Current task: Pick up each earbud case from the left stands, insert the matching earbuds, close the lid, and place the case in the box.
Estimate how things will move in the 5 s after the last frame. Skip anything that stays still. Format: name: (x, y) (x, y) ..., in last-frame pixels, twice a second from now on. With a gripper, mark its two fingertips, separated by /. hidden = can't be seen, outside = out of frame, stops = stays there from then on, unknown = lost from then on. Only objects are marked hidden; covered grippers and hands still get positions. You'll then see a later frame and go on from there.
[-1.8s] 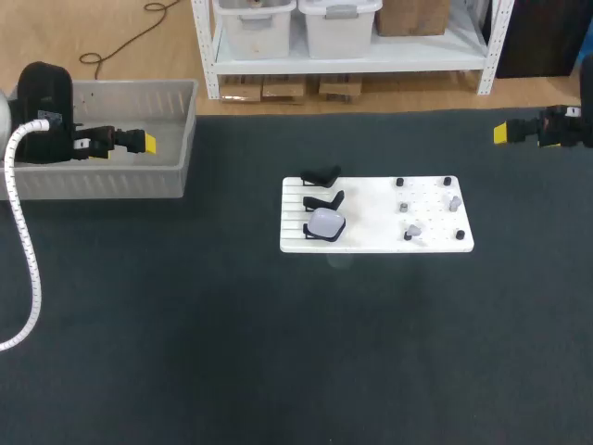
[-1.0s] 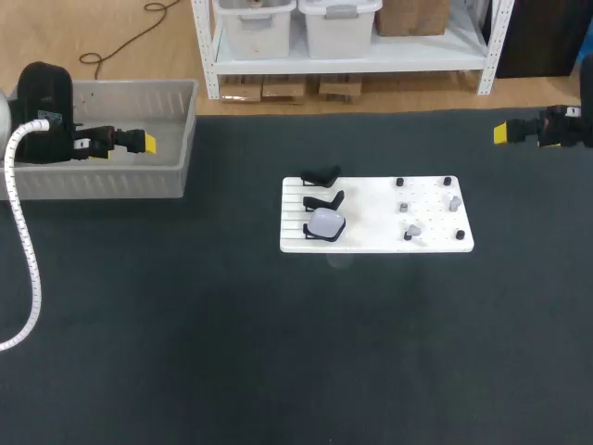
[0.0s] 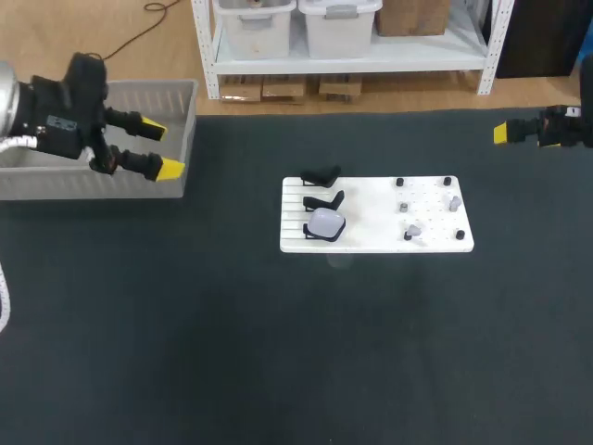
lavender earbud case: (325, 222) (325, 222) (325, 222) (325, 222) (325, 222) (325, 222) (325, 222) (325, 222) (325, 222) (326, 222) (322, 204)
robot's left gripper: (163, 135)/(179, 168) (216, 155)/(216, 197) (252, 180)/(245, 222) (280, 194)/(272, 236) (293, 205)/(287, 245) (304, 211)/(301, 238) (314, 215)/(314, 234) (317, 216)/(318, 233) (319, 216)/(319, 232) (321, 220)/(321, 231) (320, 212)/(320, 223)

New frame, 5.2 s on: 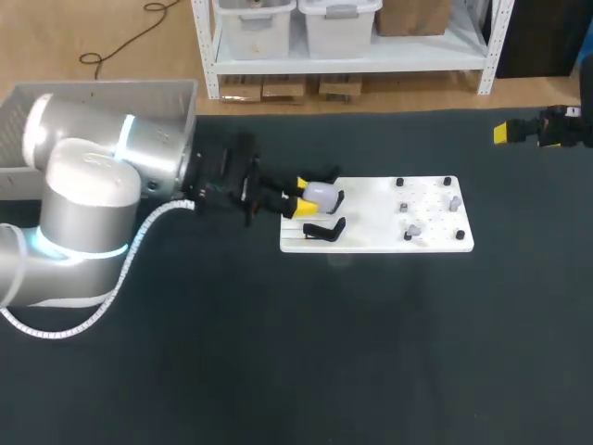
lavender earbud case: (320, 197) (303, 169) (299, 170) (303, 174) (307, 179) stops
robot's left gripper: (316, 196)/(316, 207) (301, 167)/(301, 179) (297, 168)/(297, 181) (300, 169)/(300, 182) (304, 178)/(305, 191) stops
robot's right gripper: (497, 138)/(539, 141) (497, 138)/(539, 141) (497, 138)/(539, 141) (497, 138)/(539, 141) (481, 147)/(520, 141) (442, 167)/(482, 153) (390, 187)/(434, 171) (335, 196)/(380, 180) (314, 195)/(358, 181) (312, 192)/(355, 180) (314, 183)/(358, 171)

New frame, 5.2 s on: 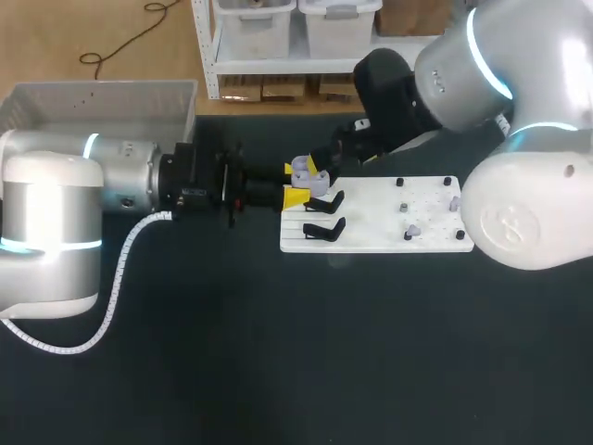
lavender earbud: (455, 203) (455, 203) (455, 203) (455, 203) (455, 203) (455, 203) (455, 203) (455, 203) (455, 203) (449, 193) (431, 172)
robot's right gripper: (314, 169)/(359, 157) (373, 147)/(416, 120) (448, 189)/(494, 153) (449, 203)/(485, 170) (442, 207)/(478, 184) (446, 209)/(470, 197) (448, 205)/(466, 197) (449, 207)/(465, 200) (453, 208)/(462, 204) (452, 202)/(461, 198) (426, 174)/(437, 170)

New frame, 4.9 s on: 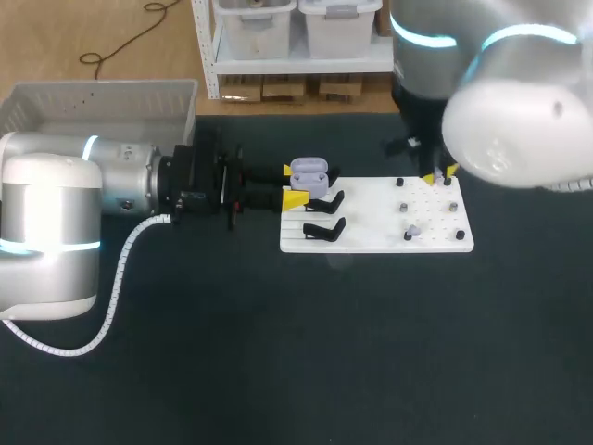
lavender earbud case: (309, 178) (309, 178) (309, 178) (309, 178) (317, 186) (318, 185) (322, 184) stops
lavender earbud: (438, 174) (402, 162) (404, 163) (365, 165) (346, 168) (338, 167) (332, 166) (330, 171) (328, 173) stops
robot's left gripper: (307, 181)/(307, 194) (307, 181)/(307, 194) (307, 181)/(307, 194) (307, 181)/(307, 194) (315, 190)/(315, 202) (316, 188)/(316, 201) (320, 187)/(321, 199) stops
robot's right gripper: (434, 181)/(445, 177) (398, 168)/(409, 164) (400, 169)/(411, 165) (363, 168)/(375, 168) (342, 171)/(354, 172) (335, 169)/(347, 170) (331, 168)/(342, 171) (329, 172)/(340, 176) (330, 178)/(341, 182) (325, 175)/(335, 179) (323, 178)/(332, 182)

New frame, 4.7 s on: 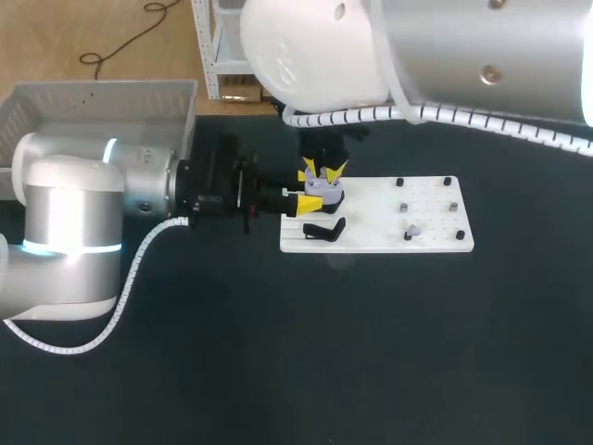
robot's right gripper: (324, 176)/(333, 181) (324, 179)/(333, 183) (327, 179)/(336, 183) (322, 179)/(337, 185) (316, 149)/(373, 176) (369, 171)/(437, 185) (403, 195)/(457, 207) (415, 225)/(442, 227) (410, 234)/(434, 235) (407, 234)/(430, 236) (408, 233)/(427, 235)

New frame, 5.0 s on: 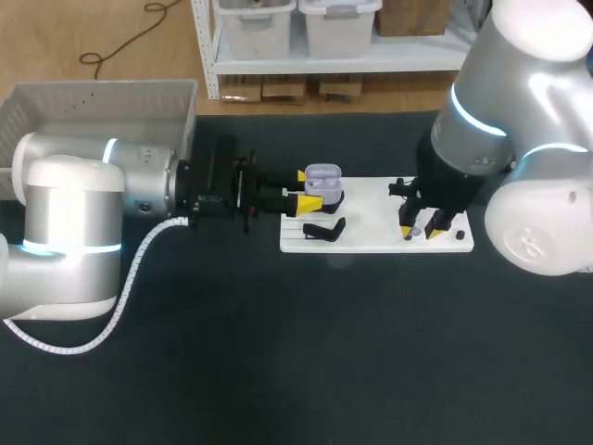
lavender earbud: (413, 231) (413, 230) (413, 223) (414, 190) (409, 162) (387, 152) (364, 153) (339, 156) (326, 165) (319, 170) (318, 173)
robot's right gripper: (408, 233)/(427, 235) (408, 233)/(421, 234) (412, 226)/(422, 227) (426, 203)/(437, 205) (401, 159)/(413, 159) (382, 152)/(394, 152) (362, 148)/(372, 146) (335, 159)/(345, 156) (316, 170)/(326, 166) (312, 171)/(322, 167) (311, 178)/(321, 174)

